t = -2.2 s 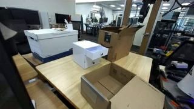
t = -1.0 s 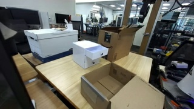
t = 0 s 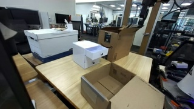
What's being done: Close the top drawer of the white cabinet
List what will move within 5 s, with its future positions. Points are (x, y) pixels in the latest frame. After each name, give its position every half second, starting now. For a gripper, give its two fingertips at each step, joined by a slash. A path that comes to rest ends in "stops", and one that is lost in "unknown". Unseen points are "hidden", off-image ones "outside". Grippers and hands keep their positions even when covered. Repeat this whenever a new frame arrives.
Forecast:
gripper: (141, 25)/(139, 25) (140, 29)/(138, 29) (134, 35)/(133, 37) (132, 40)/(131, 42) (128, 43)/(127, 45) (119, 45)/(115, 46) (117, 44)/(113, 45) (117, 44)/(113, 45) (118, 46)/(115, 48) (107, 54)/(102, 57) (102, 55)/(96, 56)

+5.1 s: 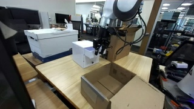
white drawer with black knob: (94, 51) (93, 51) (93, 51) (91, 50) (90, 49) stops
gripper: (101, 55)/(96, 55) (99, 54)/(98, 55) (96, 56)/(95, 56) (91, 56)/(91, 56) (91, 53)/(90, 53) (91, 51)/(91, 51) (91, 50)/(90, 50) (92, 47)/(88, 47) (97, 46)/(90, 46) (100, 42)/(93, 43) (104, 36)/(98, 36)

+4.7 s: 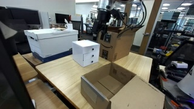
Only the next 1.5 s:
gripper: (101, 40)/(95, 41) (105, 35)/(99, 35) (106, 34)/(101, 34) (106, 34)/(101, 34)

